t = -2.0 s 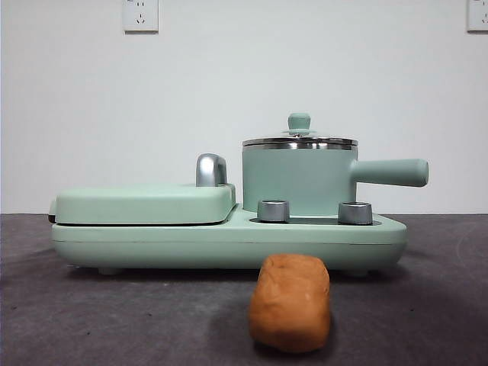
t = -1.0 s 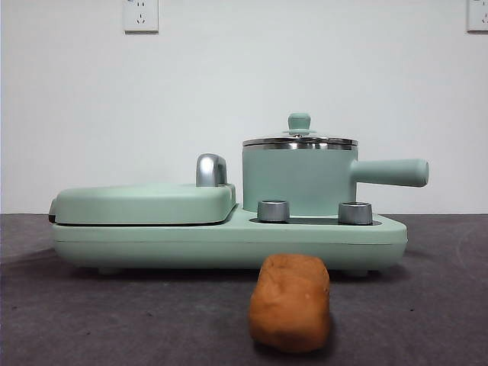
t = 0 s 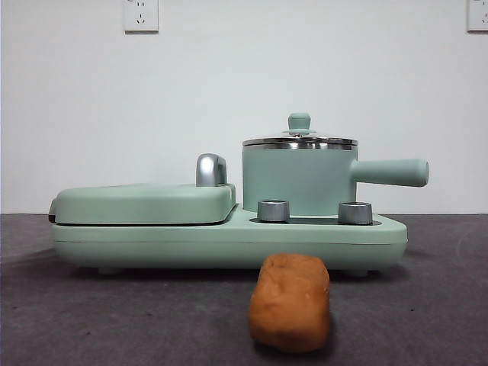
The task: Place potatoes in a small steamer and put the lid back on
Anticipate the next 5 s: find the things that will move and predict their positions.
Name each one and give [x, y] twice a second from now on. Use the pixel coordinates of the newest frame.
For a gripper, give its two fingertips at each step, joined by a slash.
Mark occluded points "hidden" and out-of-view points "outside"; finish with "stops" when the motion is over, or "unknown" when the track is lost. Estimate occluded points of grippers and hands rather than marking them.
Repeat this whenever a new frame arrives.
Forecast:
glass lid with green knob: [300, 134] [300, 134] [300, 134] [300, 134] [300, 134] [300, 134] [300, 134] [300, 134] [283, 73] [232, 37] [181, 35]
left gripper: outside [191, 6]/[233, 0] [241, 52]/[287, 30] [278, 87]/[325, 68] [287, 103]/[333, 91] [288, 126]/[333, 118] [291, 129]/[325, 125] [292, 129]/[317, 126] [273, 62]/[299, 56] [222, 21]/[249, 16] [173, 19]/[200, 16]
right gripper: outside outside outside outside outside outside outside outside outside [408, 0]/[480, 71] [350, 57]/[436, 116]

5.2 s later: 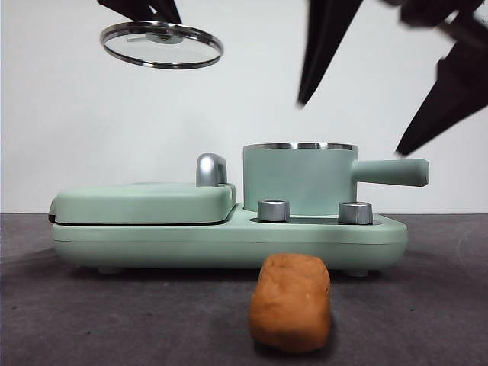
glass lid with green knob: [162, 43] [143, 47] [139, 48] [139, 48] [138, 49] [138, 49] [138, 49] [138, 49] [138, 49] [138, 49] [142, 48]
orange-brown potato: [290, 303] [290, 303] [290, 303] [296, 303] [289, 233] [287, 148] [311, 97] [304, 130] [303, 160] hidden hidden
left gripper: [154, 27]/[181, 24] [135, 32]/[163, 30] [131, 33]/[159, 31] [130, 33]/[159, 31] [130, 33]/[158, 32] [129, 34]/[158, 32] [130, 34]/[159, 32] stops
right gripper: [300, 105]/[399, 154] [247, 209]/[360, 237] [231, 280]/[338, 294] [250, 304]/[335, 298] [251, 236]/[325, 225] [255, 152]/[318, 142] [288, 99]/[332, 96] [285, 132]/[320, 130] [283, 158]/[316, 156] [272, 140]/[323, 144] [277, 64]/[330, 85]

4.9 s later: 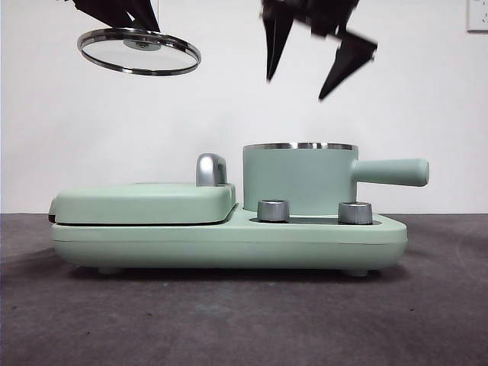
glass lid with green knob: [140, 49] [154, 46] [197, 50] [249, 75] [282, 92] [294, 108] [297, 115] [301, 121] [303, 128] [300, 132] [297, 131]
left gripper: [130, 34]/[159, 32] [146, 30]/[174, 28] [187, 34]/[215, 31] [239, 62]/[266, 57] [273, 82]/[298, 76] [285, 98]/[309, 92] [288, 104]/[312, 100] [292, 110]/[315, 106] [295, 116]/[318, 113] [291, 124]/[315, 120] [288, 125]/[311, 120]
right gripper: [268, 81]/[320, 99] [311, 2]/[369, 28] [385, 0]/[437, 2] outside outside outside outside outside outside outside outside

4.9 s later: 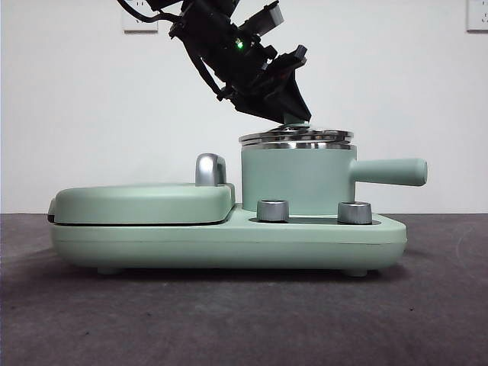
left gripper: [287, 124]/[310, 120] [289, 125]/[313, 121] [290, 127]/[314, 122] [290, 128]/[314, 125] [292, 128]/[316, 127] [281, 103]/[317, 91] outside outside outside outside outside

